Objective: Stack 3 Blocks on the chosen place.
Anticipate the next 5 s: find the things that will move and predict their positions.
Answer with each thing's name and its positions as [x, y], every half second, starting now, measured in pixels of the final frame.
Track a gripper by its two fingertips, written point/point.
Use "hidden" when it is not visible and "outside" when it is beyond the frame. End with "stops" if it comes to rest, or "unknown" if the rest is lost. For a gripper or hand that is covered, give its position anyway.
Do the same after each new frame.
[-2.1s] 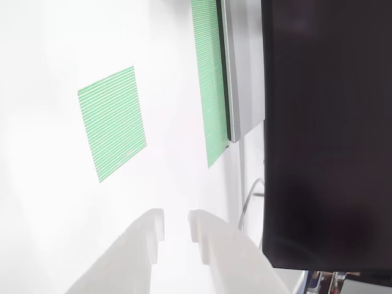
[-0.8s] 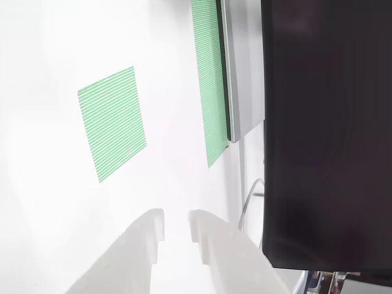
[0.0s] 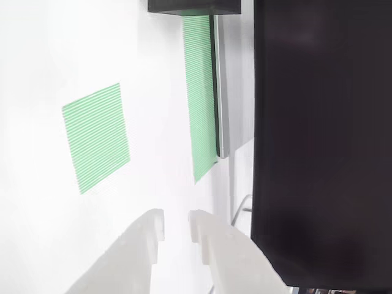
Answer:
black block with seam: [195, 3] [238, 44] [279, 129] [318, 129] [291, 167] [269, 202] [241, 188] stops
white gripper: [160, 209]/[192, 211] [160, 209]/[230, 206] [160, 209]/[350, 210] [160, 209]/[391, 221] [160, 209]/[391, 221] [160, 209]/[374, 215] [157, 209]/[329, 207] [156, 209]/[325, 206] stops

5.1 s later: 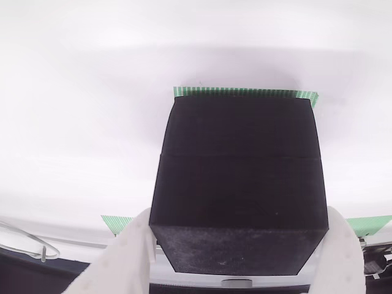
black block with seam: [240, 186] [243, 163] [246, 140] [272, 116] [340, 94] hidden hidden hidden hidden hidden hidden
black rounded cube: hidden hidden hidden [3, 78] [38, 86] [155, 131] [265, 174] [279, 179] [256, 186] [242, 194] [241, 193]
black rounded cube: hidden hidden hidden [2, 214] [41, 222] [79, 236] [98, 252] [95, 260] [63, 267] [46, 279] hidden
white gripper: [156, 208]/[325, 206] [158, 207]/[332, 206] [160, 207]/[338, 206] [160, 207]/[341, 207] [160, 208]/[341, 207] [160, 208]/[341, 207] [160, 208]/[341, 208] [160, 209]/[341, 208] [159, 209]/[336, 208] [158, 209]/[327, 207] [157, 208]/[325, 206]

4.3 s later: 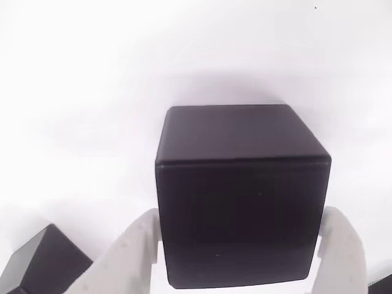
black block with seam: hidden hidden [271, 81] [241, 79] [212, 75] [224, 68] [245, 62] [299, 59] [352, 57] [385, 55] hidden
black rounded cube: [242, 195] [241, 193] [241, 192] [241, 190] [245, 185] [262, 170] [265, 158] [210, 162] [156, 167] [156, 163] [238, 146]
black rounded cube: [46, 279] hidden hidden hidden hidden hidden hidden hidden hidden [20, 81] [59, 152]
white gripper: [158, 209]/[328, 207] [157, 209]/[326, 206] [156, 208]/[324, 206] [157, 208]/[324, 206] [158, 208]/[330, 207] [159, 209]/[360, 213] [160, 209]/[382, 217] [160, 209]/[369, 214] [160, 208]/[356, 211] [160, 208]/[348, 209] [160, 208]/[347, 208]

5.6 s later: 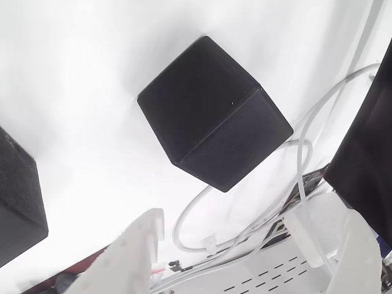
black block with seam: hidden hidden hidden hidden hidden hidden hidden [222, 96] [213, 96] [213, 113] [214, 122]
black rounded cube: [214, 114] [271, 128] [298, 142] [283, 154] [239, 179] [238, 183] [238, 184] [238, 184] [238, 185] [239, 203] [244, 203]
black rounded cube: [3, 196] [7, 118] [7, 59] [2, 31] hidden [2, 73] hidden hidden hidden hidden hidden
white gripper: [160, 209]/[349, 209] [160, 209]/[348, 209] [160, 209]/[354, 211] [160, 209]/[368, 213] [157, 209]/[326, 206] [155, 208]/[325, 206] [155, 208]/[325, 206] [154, 208]/[325, 206] [154, 208]/[325, 206] [155, 208]/[329, 207] [160, 209]/[343, 209]

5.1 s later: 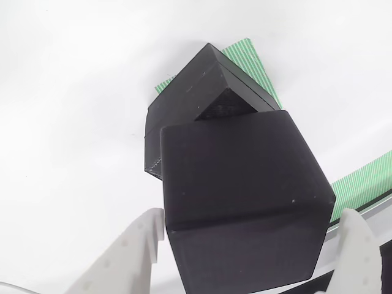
black block with seam: [214, 124] [312, 57] [390, 3] hidden hidden hidden hidden hidden hidden [236, 18] [209, 3]
black rounded cube: [245, 203] hidden hidden hidden hidden hidden hidden hidden [302, 17] [267, 64] [249, 38]
black rounded cube: hidden hidden [119, 115] [221, 147] [255, 174] [246, 174] [240, 174] [240, 174] [240, 174] [240, 172] [243, 155]
white gripper: [160, 209]/[345, 209] [160, 209]/[355, 210] [159, 209]/[362, 212] [160, 209]/[362, 213] [160, 209]/[358, 212] [157, 209]/[337, 209] [155, 208]/[325, 207] [155, 207]/[325, 206] [155, 206]/[325, 205] [156, 208]/[326, 206] [159, 208]/[342, 209]

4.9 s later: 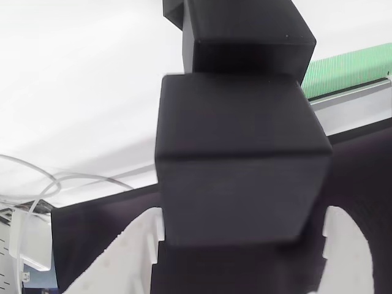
black block with seam: [214, 3] [190, 2] hidden hidden hidden [52, 156] [115, 164] [143, 154] [138, 151] [135, 148] [135, 148]
black rounded cube: [246, 40] [262, 28] [269, 6] hidden [3, 3] [116, 170] [191, 183] [225, 170] [221, 167] [218, 164] [218, 164]
black rounded cube: [241, 159] [250, 139] [260, 94] [199, 3] [28, 64] [205, 199] [289, 213] [328, 203] [325, 198] [322, 195] [322, 195]
white gripper: [159, 208]/[330, 206] [160, 208]/[391, 222] [160, 208]/[391, 222] [160, 208]/[209, 207] [160, 209]/[192, 210] stops

